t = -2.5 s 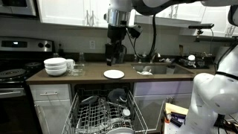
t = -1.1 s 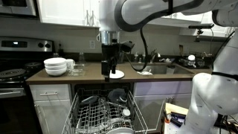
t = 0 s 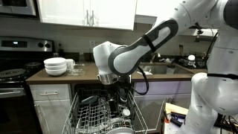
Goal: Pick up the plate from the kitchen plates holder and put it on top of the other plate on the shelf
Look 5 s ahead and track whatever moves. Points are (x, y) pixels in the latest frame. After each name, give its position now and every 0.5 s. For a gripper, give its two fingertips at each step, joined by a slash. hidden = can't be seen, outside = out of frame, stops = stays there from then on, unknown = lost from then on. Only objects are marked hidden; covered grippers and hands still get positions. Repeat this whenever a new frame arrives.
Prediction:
gripper: (120, 103)/(117, 114) (120, 104)/(118, 116) (117, 112)/(116, 124) (114, 118)/(113, 130) (114, 125)/outside (113, 127)/(113, 133) (112, 126)/(112, 131) (114, 125)/(114, 128) (116, 125)/(116, 128) (117, 121)/(116, 130) (115, 120)/(115, 130)

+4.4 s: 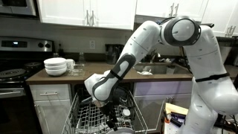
white plate: (120, 133) (120, 133) (120, 133) (120, 133) (120, 133) (119, 133) (119, 133) (120, 131) (119, 124) (118, 117) (116, 112)
gripper: (117, 122)/(116, 130) (116, 120)/(115, 130) (115, 121)/(114, 131) (115, 123)/(114, 131) (114, 123)/(113, 131) (114, 127)/(114, 131) (114, 129)/(114, 130) (116, 129)/(116, 129) (115, 122)/(115, 123) (112, 113)/(112, 114) (110, 112)/(110, 113)

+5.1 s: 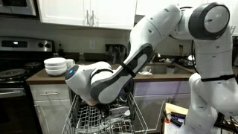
gripper: (110, 112)/(110, 113) (110, 111)/(110, 112) (106, 105)/(106, 106) (108, 95)/(108, 95) (111, 90)/(111, 91) (111, 102)/(110, 103) (112, 101)/(112, 102) (114, 96)/(114, 97) (114, 93)/(114, 94) (114, 93)/(113, 94) (112, 88)/(112, 89)

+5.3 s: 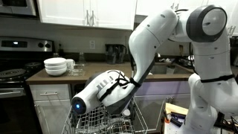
gripper: (112, 85)/(112, 86) (113, 82)/(112, 82) (113, 82)/(113, 83) (113, 81)/(113, 82) (111, 78)/(110, 79) (112, 76)/(111, 76) (113, 74)/(113, 75) (112, 76)/(112, 77) (112, 77)/(112, 77) (112, 75)/(112, 76) (112, 74)/(111, 75)

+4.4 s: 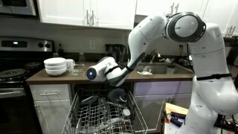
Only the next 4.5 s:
gripper: (113, 76)/(112, 76) (112, 74)/(112, 75) (111, 74)/(111, 75) (111, 74)/(111, 75) (111, 74)/(110, 75) (110, 73)/(109, 77) (108, 71)/(107, 76) (106, 71)/(104, 77) (103, 77)/(100, 84) (104, 81)/(99, 91)

